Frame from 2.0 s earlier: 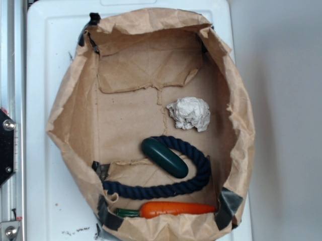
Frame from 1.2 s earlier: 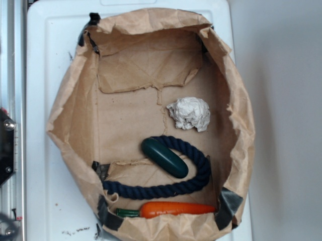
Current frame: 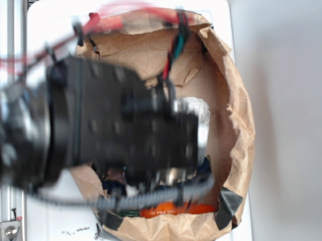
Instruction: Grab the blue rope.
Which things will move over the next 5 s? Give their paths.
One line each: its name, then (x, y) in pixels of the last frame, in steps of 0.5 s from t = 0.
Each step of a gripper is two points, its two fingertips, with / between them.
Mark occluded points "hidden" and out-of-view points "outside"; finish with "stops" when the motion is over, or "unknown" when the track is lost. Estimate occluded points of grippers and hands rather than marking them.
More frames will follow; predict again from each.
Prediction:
black robot gripper: (153, 120)/(153, 171) (147, 163)/(140, 203) (145, 166)/(138, 206) (144, 166)/(137, 206) (150, 166)/(148, 206) (152, 165)/(151, 205) (154, 165)/(153, 203) (152, 164)/(151, 203) (150, 171)/(144, 208) (149, 175)/(144, 202) (148, 178)/(146, 192)

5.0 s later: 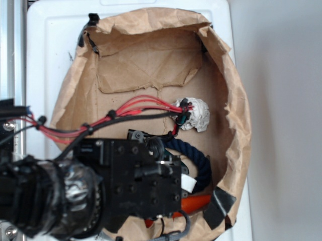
orange toy carrot: (170, 208) (172, 209) (172, 210) (172, 210) (172, 210) (172, 209) (172, 211) (172, 212) (174, 218) (173, 212) (175, 208)
black robot gripper: (148, 178)/(146, 192) (148, 161)/(147, 173) (147, 146)/(146, 157) (169, 138)/(168, 150) (156, 155)/(153, 179) (129, 163)/(123, 203) (131, 164)/(127, 203) (137, 165)/(132, 204) (138, 172)/(131, 210) (138, 178)/(133, 201) (136, 177)/(134, 190)

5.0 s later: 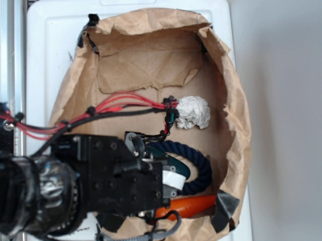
dark green toy cucumber: (166, 163) (168, 164) (168, 163) (168, 163) hidden (168, 163) (172, 166) (174, 167) (178, 168) (181, 170) hidden
black robot gripper: (136, 177)/(134, 190) (136, 167)/(135, 178) (139, 146)/(138, 157) (154, 134)/(153, 147) (149, 142)/(145, 164) (132, 158)/(127, 195) (139, 165)/(133, 204) (144, 169)/(137, 207) (144, 174)/(138, 211) (144, 176)/(140, 213) (146, 167)/(143, 205)

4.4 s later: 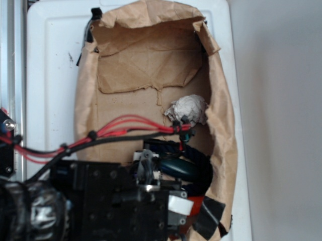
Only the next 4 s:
dark blue rope: (167, 171) (167, 171) (167, 172) (169, 172) (169, 172) (169, 171) (169, 170) (170, 170) (164, 164)
orange toy carrot: (177, 213) (177, 212) (177, 212) (179, 209) stops
black robot gripper: (144, 178)/(139, 215) (146, 169)/(142, 207) (147, 159)/(146, 198) (150, 164)/(149, 199) (152, 167)/(151, 198) (151, 170)/(150, 192) (149, 170)/(148, 185) (148, 165)/(147, 179) (155, 154)/(154, 168)

